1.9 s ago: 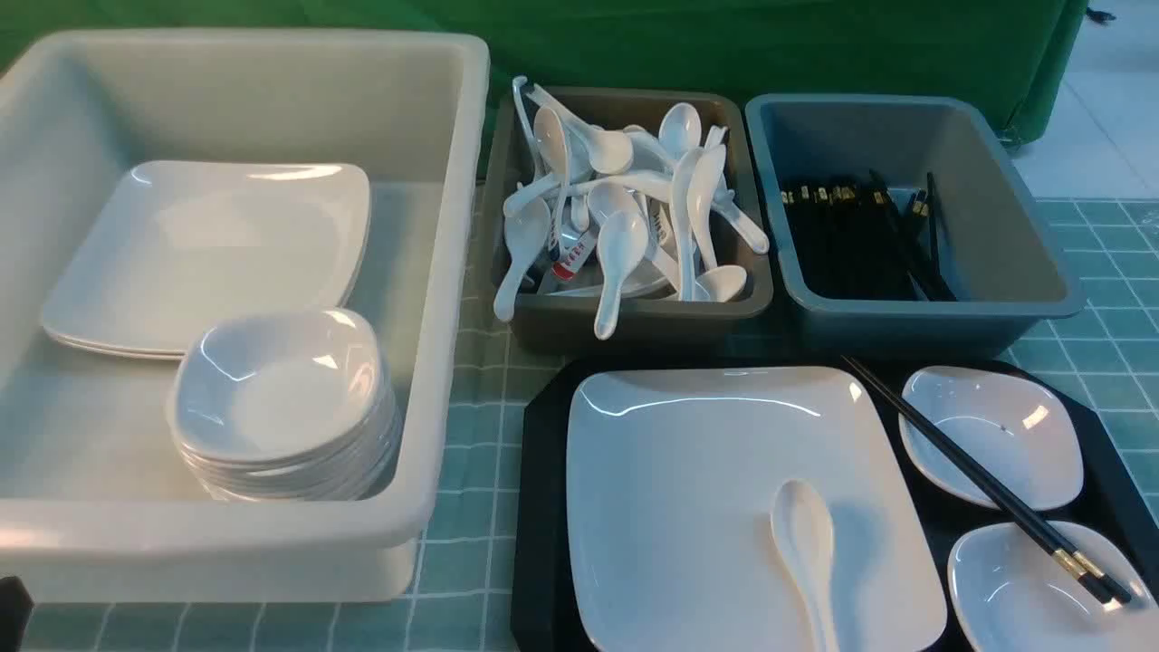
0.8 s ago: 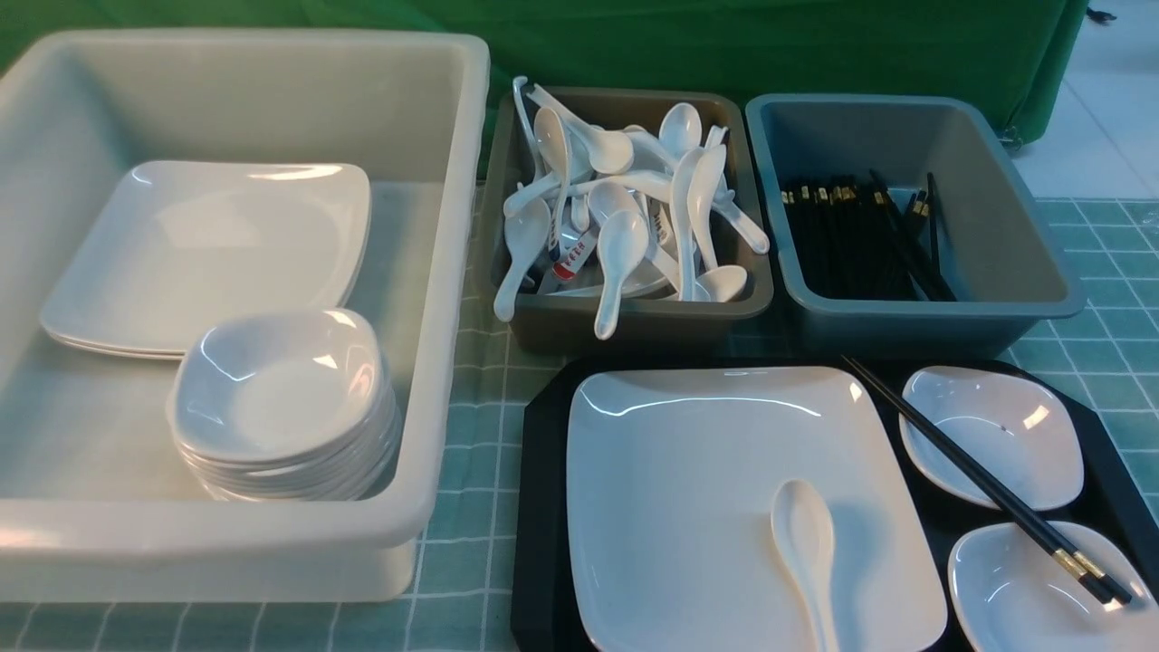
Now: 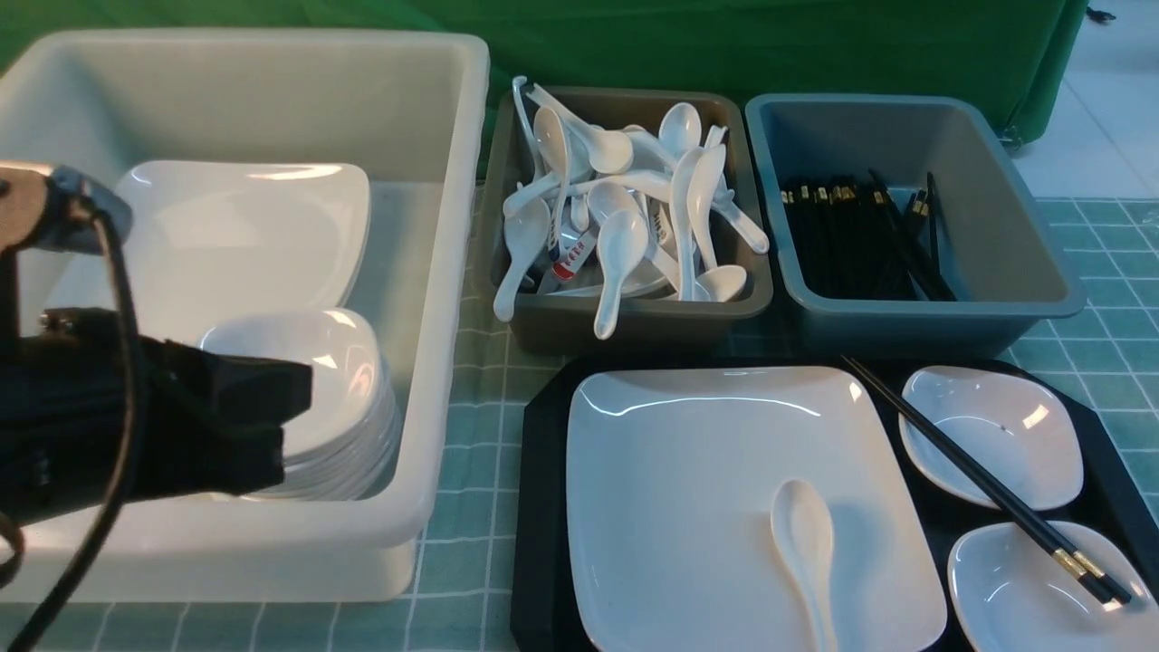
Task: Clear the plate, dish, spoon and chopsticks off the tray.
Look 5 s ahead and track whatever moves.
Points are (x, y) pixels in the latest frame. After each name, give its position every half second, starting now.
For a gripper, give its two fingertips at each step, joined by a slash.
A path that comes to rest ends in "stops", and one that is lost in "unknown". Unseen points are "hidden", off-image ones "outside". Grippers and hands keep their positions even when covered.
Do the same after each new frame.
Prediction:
black chopsticks with gold bands: (991, 482) (991, 482) (991, 482) (991, 482) (991, 482) (998, 484) (1016, 465) (927, 165) (903, 206) (906, 235) (907, 235)
robot's left gripper: (303, 386)/(306, 386) (337, 380)/(340, 381) (390, 399)/(393, 400) (414, 450)/(416, 454) (409, 455)/(411, 459) (409, 456)/(411, 459) (403, 452)/(406, 456) (364, 345)/(367, 348) (373, 368)/(375, 371) (368, 382)/(371, 385) (287, 408)/(290, 411)
robot's right gripper: outside outside outside (978, 401)/(1016, 383) (938, 443)/(987, 420) (950, 446)/(980, 432) (978, 447)/(987, 437) (899, 73)/(914, 70) (888, 121)/(939, 132) (1014, 122)/(1021, 121) (1099, 386)/(1126, 376)

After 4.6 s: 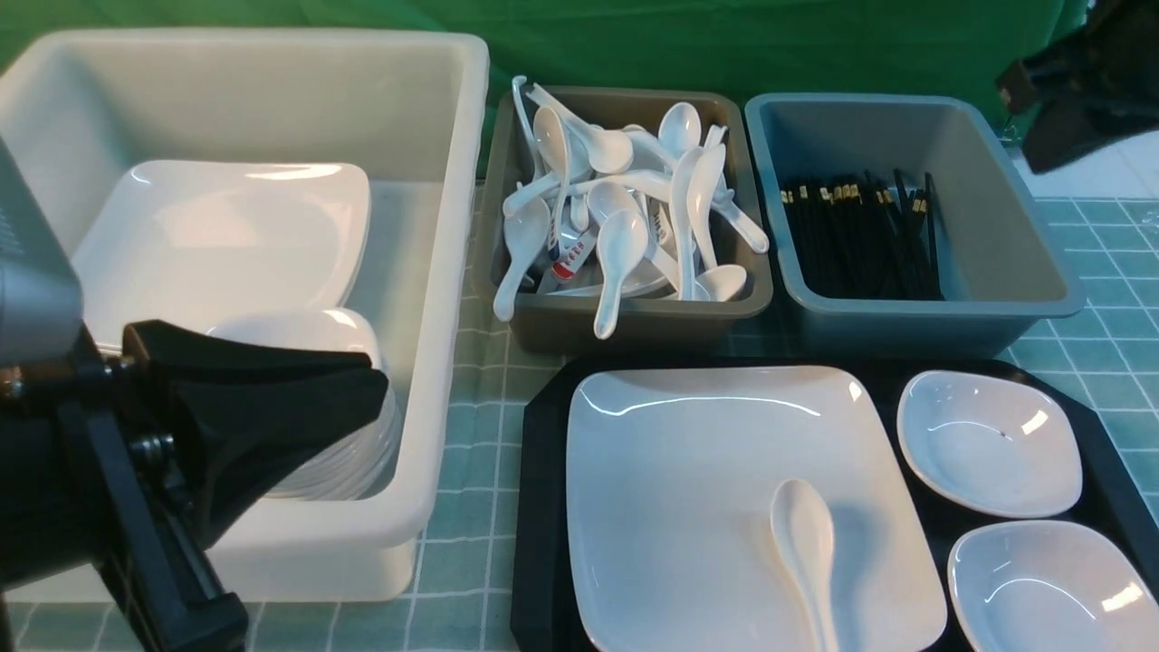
small white dish: (1056, 594) (1056, 594) (1056, 594) (1056, 594) (1056, 594) hidden hidden (275, 384) stops
robot's left gripper: (365, 385)/(368, 388) (277, 407)/(280, 410) (272, 403)/(275, 407) (272, 403)/(275, 407) (276, 411)/(279, 414) (275, 413)/(278, 417) outside outside outside outside outside
robot's right gripper: (1035, 125)/(1045, 123) (1091, 430)/(1128, 415) (1012, 588)/(1083, 548) outside/(995, 593) outside/(982, 630) (984, 550)/(991, 542) (391, 175)/(398, 161) (206, 384)/(208, 373) (250, 443)/(259, 336) (540, 204)/(558, 159) (960, 436)/(1002, 398)

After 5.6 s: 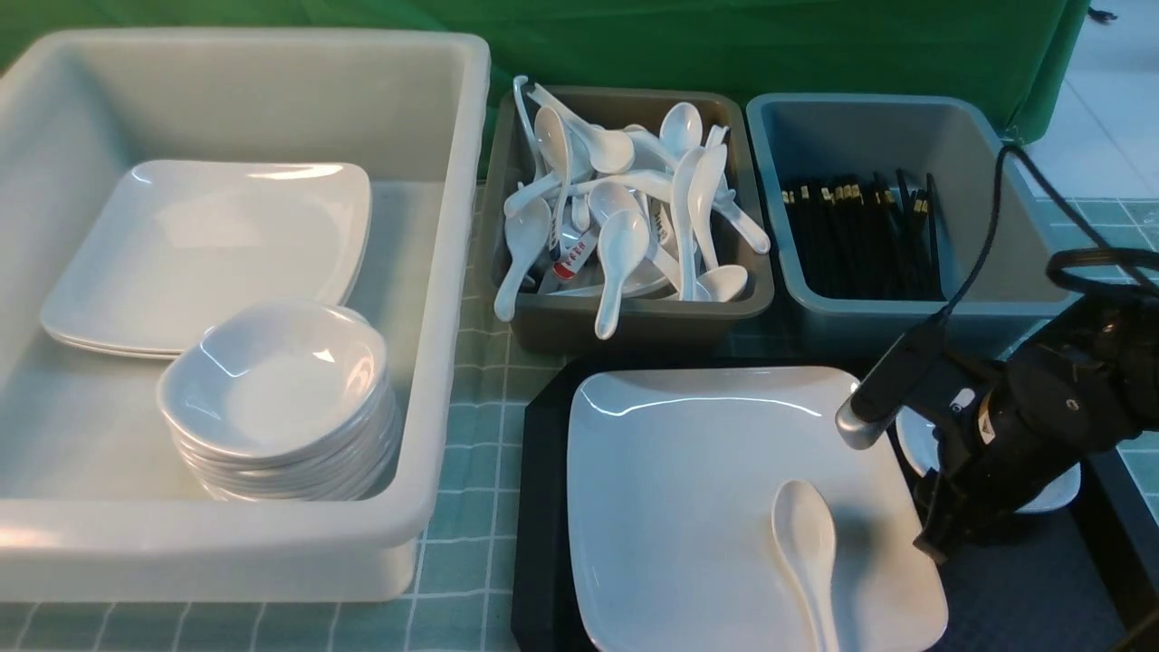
small white dish: (987, 438) (991, 424) (884, 321) hidden (262, 359) (273, 368) stops
white soup spoon: (808, 567) (808, 567) (808, 567) (808, 567) (808, 567) (808, 567) (808, 567) (808, 567) (808, 568) (796, 485) (722, 143)
robot's left gripper: outside outside outside outside outside outside outside (124, 532)/(127, 537) (126, 532)/(129, 537) (125, 528)/(128, 533) (104, 472)/(107, 477)
robot's right gripper: (916, 491)/(945, 448) (918, 466)/(929, 445) (797, 318)/(803, 309) (134, 281)/(138, 267) (194, 399)/(201, 359) (272, 315)/(307, 226) (783, 412)/(827, 375) (796, 584)/(871, 565) (752, 578)/(818, 564) (781, 523)/(809, 513) (683, 88)/(709, 86)

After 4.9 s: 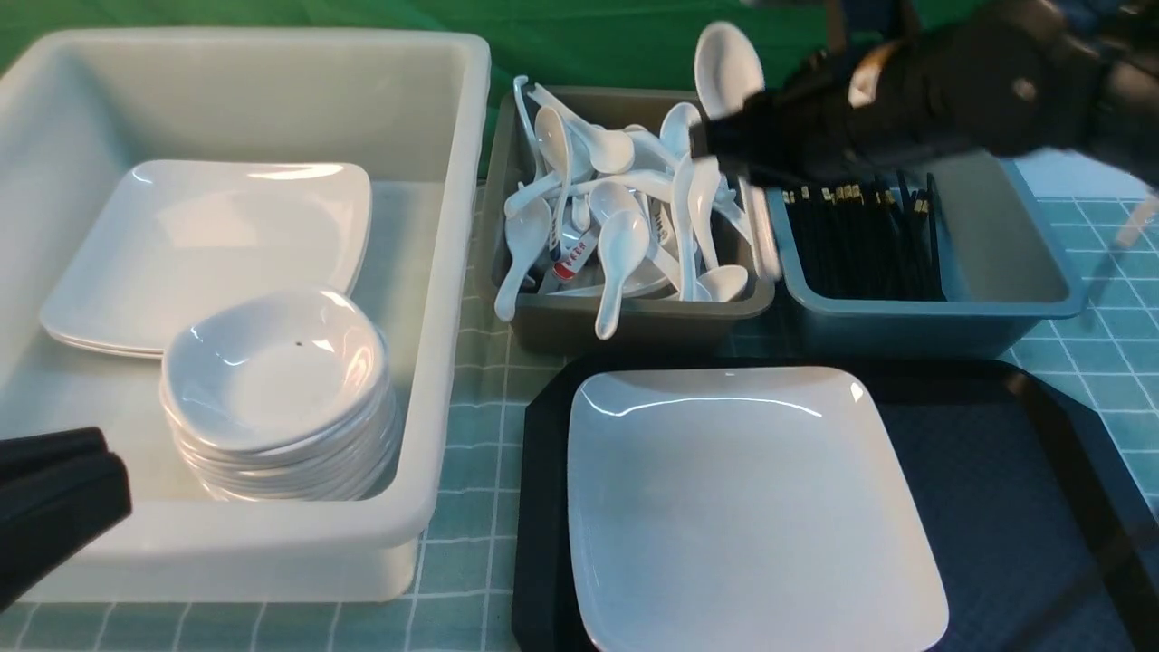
white soup spoon: (741, 138) (648, 167) (666, 159) stops
large white square plate: (748, 514) (748, 514) (748, 514) (748, 514) (748, 514) (748, 514) (753, 526) (766, 556) (784, 538) (779, 212) (235, 87)
robot's left gripper: (104, 472)/(107, 477) (131, 461)/(135, 466) (290, 456)/(293, 459) (599, 619)/(600, 621) (624, 633)/outside (637, 616)/outside (636, 613)/(625, 647) outside (696, 615)/(695, 622) (650, 285)/(652, 293) (216, 132)/(219, 137)
robot's right gripper: (714, 119)/(741, 117) (635, 88)/(694, 82) (817, 14)/(822, 12) outside outside outside outside outside outside outside outside

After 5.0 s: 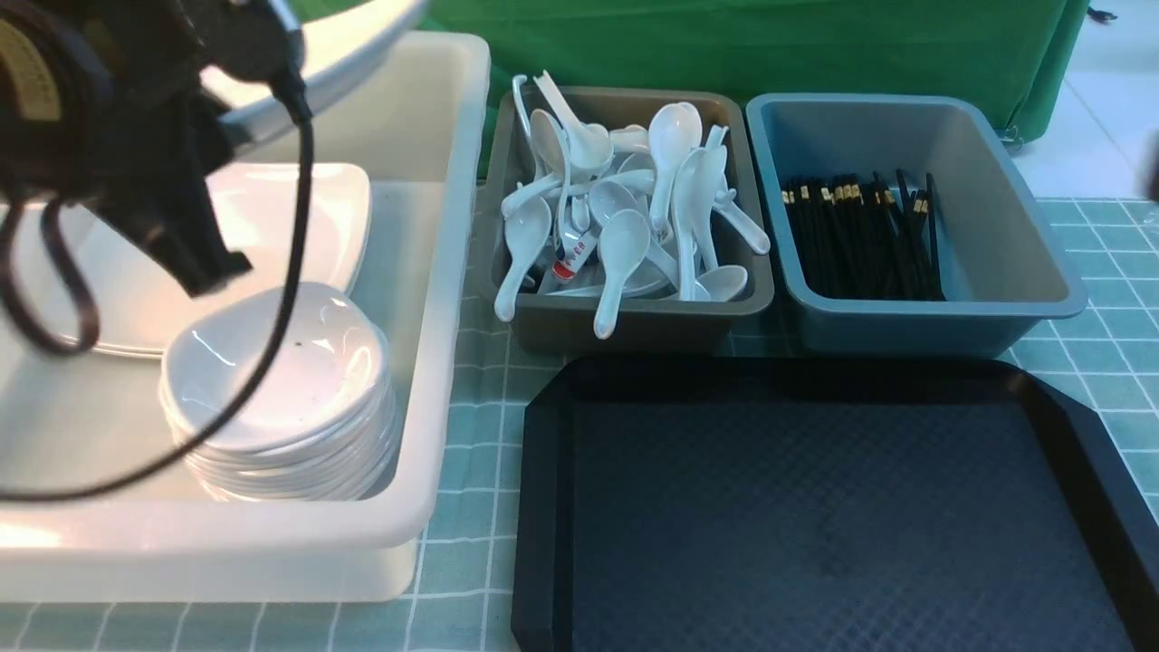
large white square plate: (235, 87) (217, 133) (198, 180) (179, 226) (190, 233) (200, 240) stops
robot's left gripper: (216, 132)/(219, 137) (204, 222)/(206, 226) (228, 232)/(230, 235) (231, 224)/(255, 258) (241, 226)/(270, 259) (261, 228)/(293, 259) (233, 57)/(235, 57) (46, 318)/(48, 319) (40, 346)/(43, 347) stops
robot's right gripper: outside (1050, 151)/(1053, 149) (1032, 224)/(1035, 222) (1030, 236)/(1033, 234) (1035, 269)/(1038, 266) (1146, 258)/(1149, 255) outside outside outside outside outside

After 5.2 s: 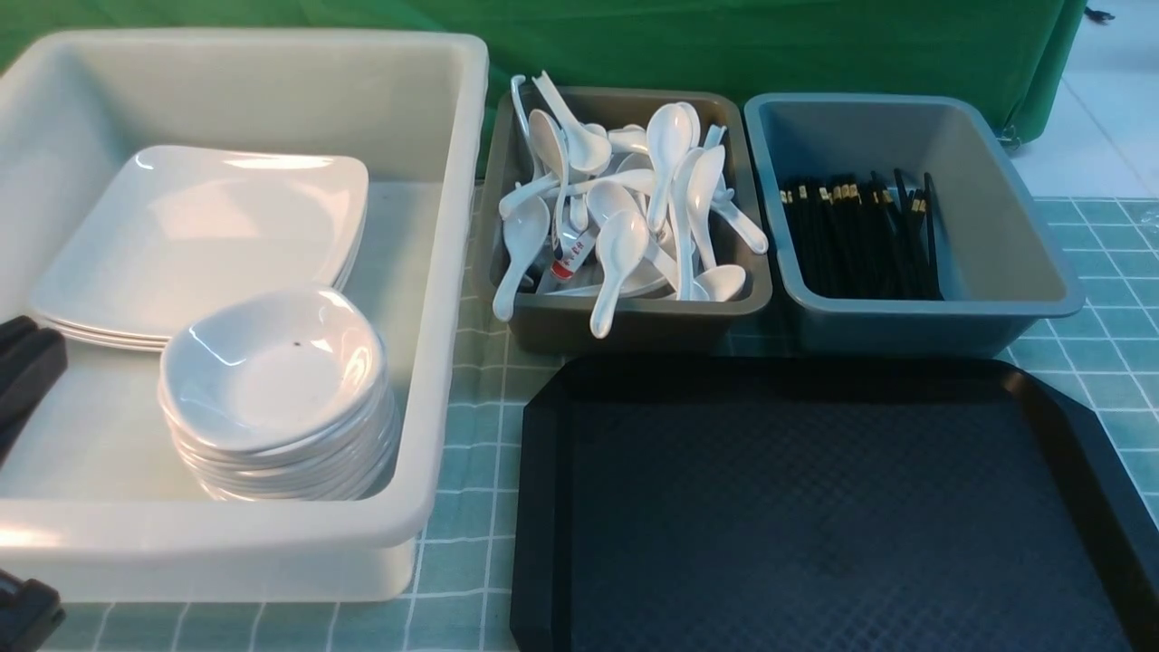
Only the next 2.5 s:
robot's left gripper: (41, 348)/(44, 349) (42, 350)/(45, 351) (42, 350)/(45, 351) outside (22, 608)/(24, 608) (17, 604)/(19, 604)

